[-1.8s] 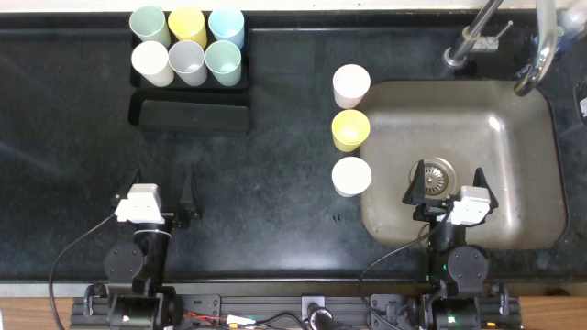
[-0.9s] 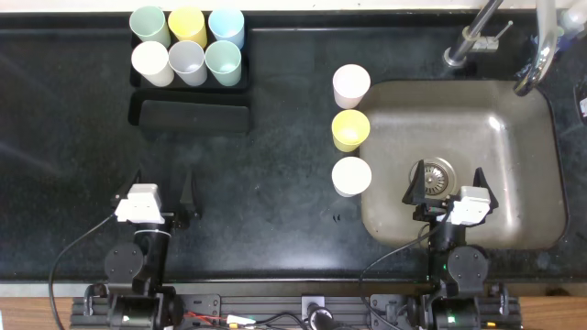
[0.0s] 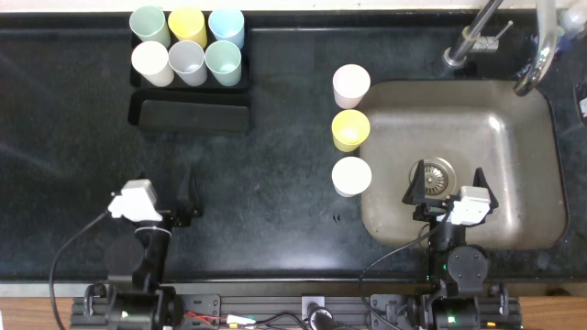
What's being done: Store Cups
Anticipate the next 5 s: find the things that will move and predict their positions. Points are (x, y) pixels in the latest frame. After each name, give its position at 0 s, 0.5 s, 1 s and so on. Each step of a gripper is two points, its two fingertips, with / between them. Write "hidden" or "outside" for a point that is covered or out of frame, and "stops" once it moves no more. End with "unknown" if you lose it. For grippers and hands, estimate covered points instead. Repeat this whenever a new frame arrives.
pink cup: (351, 86) (351, 86) (351, 86) (351, 85) (349, 79) (348, 73) (291, 57) (192, 95) (136, 113) (140, 100) (137, 94)
left gripper: (144, 171)/(192, 165) (197, 75)/(218, 105) (275, 65)/(286, 96) (336, 57)/(340, 89) (333, 61)/(338, 83) (331, 64)/(337, 78) (271, 56)/(278, 65) (178, 90)/(184, 97) (126, 105)/(132, 110) (130, 92)/(137, 98) (128, 85)/(134, 90)

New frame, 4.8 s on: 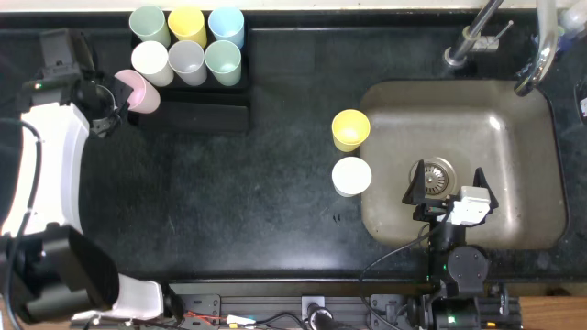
pink cup: (137, 92) (137, 96) (137, 101) (149, 99) stops
yellow cup: (350, 130) (350, 130) (350, 130) (350, 130) (350, 130) (350, 130) (350, 130) (350, 130) (350, 130) (342, 126) (283, 101)
left gripper: (127, 84)/(134, 90) (128, 85)/(134, 91) (129, 86)/(135, 92) (142, 83)/(151, 90) (132, 76)/(153, 91) (155, 71)/(178, 90) (298, 81)/(311, 112) (335, 98)/(342, 129) (335, 109)/(343, 130) (330, 117)/(336, 126) (275, 91)/(281, 99)

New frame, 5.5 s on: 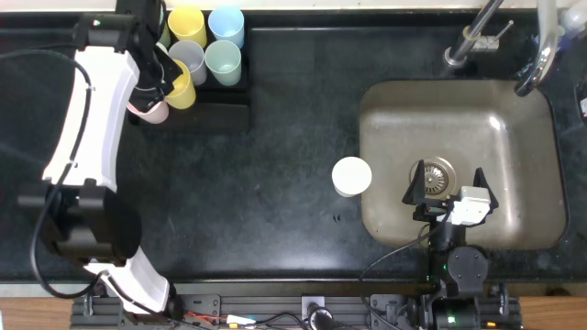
yellow cup: (175, 83) (184, 90) (188, 101) stops
left gripper: (175, 69)/(182, 74) (184, 74)/(190, 79) (188, 83)/(194, 89) (188, 83)/(194, 88) (186, 79)/(196, 87) (169, 67)/(196, 88) (112, 89)/(152, 108) (35, 219)/(107, 204) (113, 157)/(171, 154) (138, 168)/(189, 168) (138, 168)/(190, 168)

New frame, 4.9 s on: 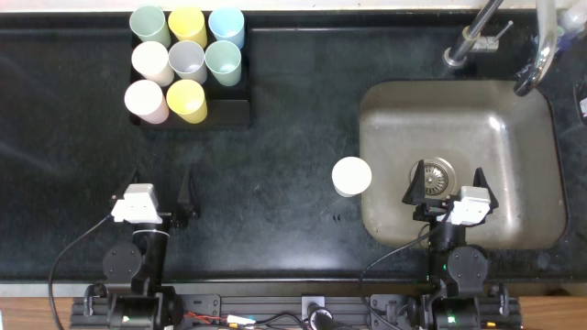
right gripper: (421, 160)/(479, 168) (421, 160)/(479, 168) (417, 161)/(475, 165) (400, 163)/(462, 156) (397, 180)/(456, 169) (359, 194)/(403, 167) (340, 189)/(376, 162) (325, 185)/(353, 159) (324, 188)/(350, 165) (327, 185)/(343, 170) (330, 182)/(337, 176)

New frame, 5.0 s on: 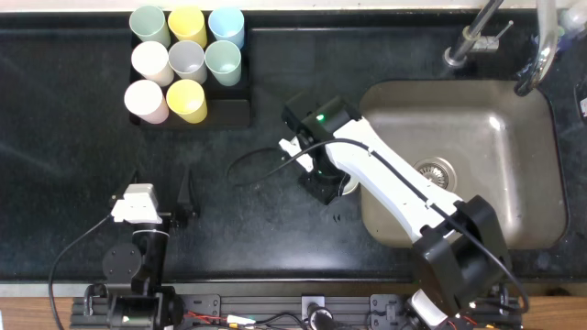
white cup: (342, 174) hidden (246, 76) hidden hidden hidden hidden hidden hidden hidden hidden
right gripper: (330, 182)/(337, 176) (290, 136)/(296, 130) (239, 92)/(245, 85) (227, 105)/(232, 98) (229, 114)/(232, 107) (229, 118)/(232, 111) (230, 120)/(232, 113) (230, 122)/(232, 115) (231, 121)/(233, 113) (230, 128)/(234, 106) (229, 129)/(234, 104)

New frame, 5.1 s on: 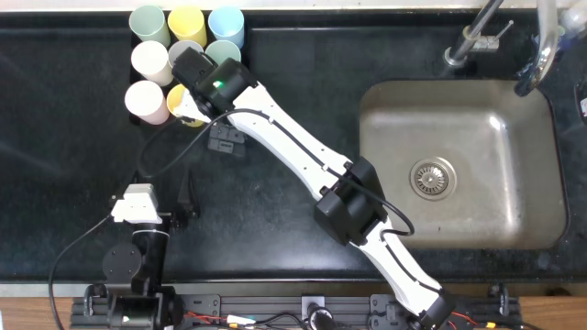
right gripper: (229, 129)/(234, 104) (312, 128)/(343, 108) (394, 127)/(452, 112) (416, 163)/(479, 157) (423, 208)/(487, 213) (445, 139)/(504, 155) (425, 149)/(476, 159) (419, 159)/(468, 168) (421, 157)/(470, 166) (416, 160)/(466, 167) (414, 160)/(467, 167)

